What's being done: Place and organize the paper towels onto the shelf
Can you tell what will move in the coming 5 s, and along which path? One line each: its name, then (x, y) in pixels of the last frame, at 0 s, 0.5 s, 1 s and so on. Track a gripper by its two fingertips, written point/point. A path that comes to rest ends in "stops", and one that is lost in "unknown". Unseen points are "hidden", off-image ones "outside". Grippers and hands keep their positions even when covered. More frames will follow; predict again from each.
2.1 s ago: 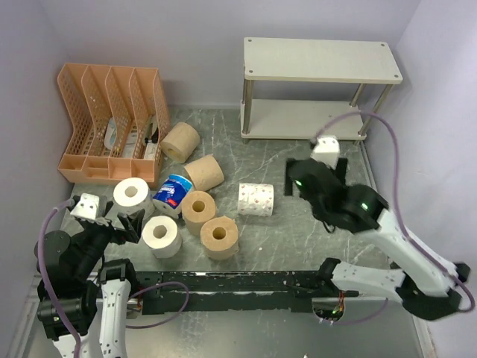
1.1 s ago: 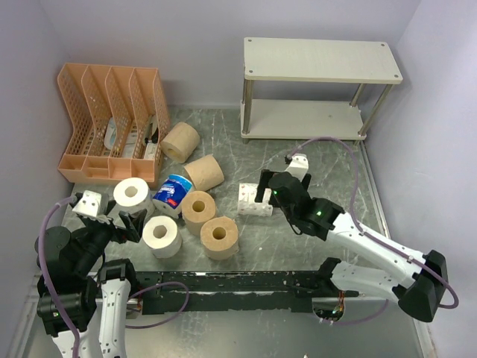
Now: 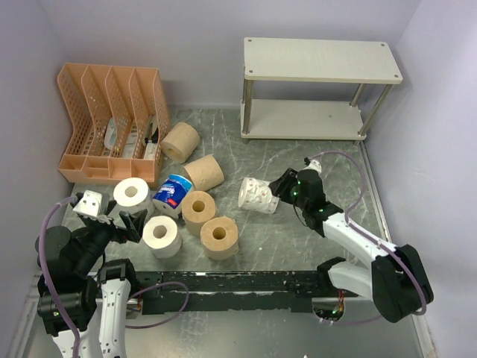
white dotted paper roll: (259, 195) (261, 176) (268, 149) (293, 147) (316, 137) (333, 122) (344, 111) stops
right gripper: (269, 186)/(274, 195) (268, 164)/(273, 173) (274, 134)/(280, 145) (292, 136)/(296, 146) (306, 131)/(311, 140) (323, 115)/(330, 124) (327, 105)/(341, 110) (296, 110)/(333, 102) (246, 182)/(253, 198) (230, 213)/(240, 222) (225, 222)/(236, 229)

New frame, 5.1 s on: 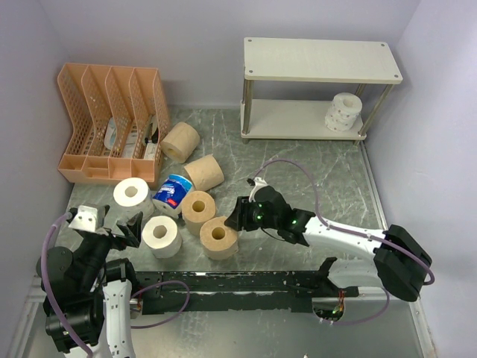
brown paper roll: (219, 238) (215, 239) (260, 163) (316, 61) (367, 49) (382, 45) (378, 49) stops
right gripper: (224, 222)/(236, 230) (221, 223)/(232, 230) (272, 151)/(280, 159) (334, 54)/(340, 67) (384, 48)/(387, 59) (397, 45)/(397, 56) (385, 42)/(384, 57) (320, 67)/(324, 94) (273, 179)/(293, 204) (217, 212)/(232, 218) (209, 204)/(222, 212)

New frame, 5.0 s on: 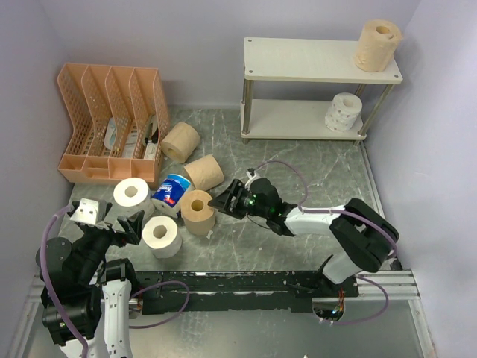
brown paper roll: (198, 213) (198, 205) (198, 197) (265, 108) (315, 51) (330, 46) (338, 48) (343, 49) stops
right gripper: (208, 203)/(221, 211) (209, 198)/(221, 206) (210, 192)/(222, 199) (277, 110)/(288, 122) (326, 53)/(333, 67) (337, 39)/(342, 57) (343, 32)/(346, 56) (292, 88)/(300, 106) (232, 147)/(246, 155) (216, 157)/(231, 165) (207, 162)/(223, 170)

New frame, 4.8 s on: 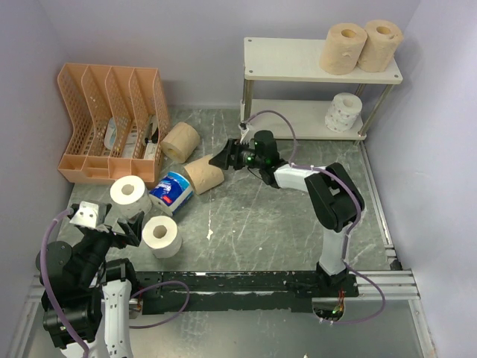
brown paper roll: (203, 174) (201, 175) (199, 174) (216, 136) (233, 98) (293, 57) (307, 50) (310, 48) (309, 45) stops
right gripper: (209, 162)/(224, 169) (204, 163)/(220, 171) (205, 163)/(220, 169) (215, 131)/(229, 133) (225, 100)/(238, 95) (275, 60)/(288, 55) (291, 52)/(300, 57) (291, 47)/(315, 50) (286, 41)/(327, 42) (265, 61)/(311, 61) (201, 181)/(212, 197)

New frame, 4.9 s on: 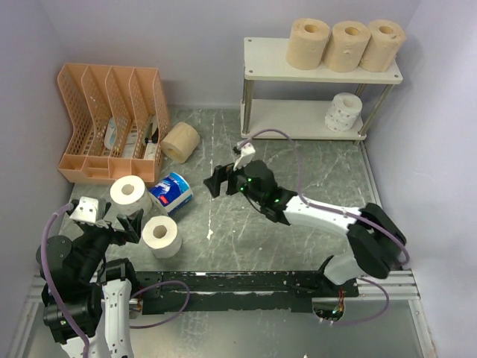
blue-wrapped paper roll: (171, 193) (171, 193) (171, 193) (168, 194) (186, 158) (294, 135) (305, 122) (317, 113) stops
right gripper: (204, 181)/(215, 198) (171, 179)/(186, 192) (173, 186)/(187, 197) (172, 186)/(183, 191) (187, 155)/(195, 165) (286, 135)/(298, 140) (297, 120)/(306, 126) (305, 113)/(316, 119) (268, 144)/(298, 141) (226, 184)/(248, 185) (177, 213)/(195, 222)

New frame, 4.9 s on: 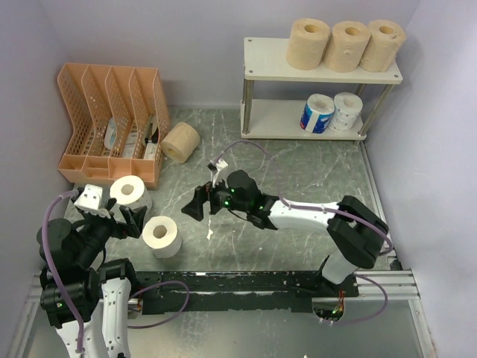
plain white paper roll: (162, 236) (162, 236) (162, 236) (166, 235) (211, 134) (245, 56) (255, 42) (265, 42) (270, 42) stops
left gripper: (116, 198)/(147, 206) (117, 200)/(148, 210) (117, 203)/(148, 214) (115, 204)/(147, 215) (115, 204)/(147, 215) (115, 204)/(147, 215) (115, 204)/(147, 215) (115, 204)/(147, 215) (112, 204)/(144, 213) (107, 205)/(140, 210) (106, 205)/(139, 210)
right gripper: (182, 210)/(200, 221) (162, 219)/(180, 227) (160, 225)/(177, 231) (166, 221)/(182, 226) (218, 123)/(228, 137) (254, 48)/(260, 67) (264, 35)/(266, 53) (268, 35)/(277, 51) (243, 72)/(253, 95) (193, 146)/(202, 163) (147, 170)/(158, 181)

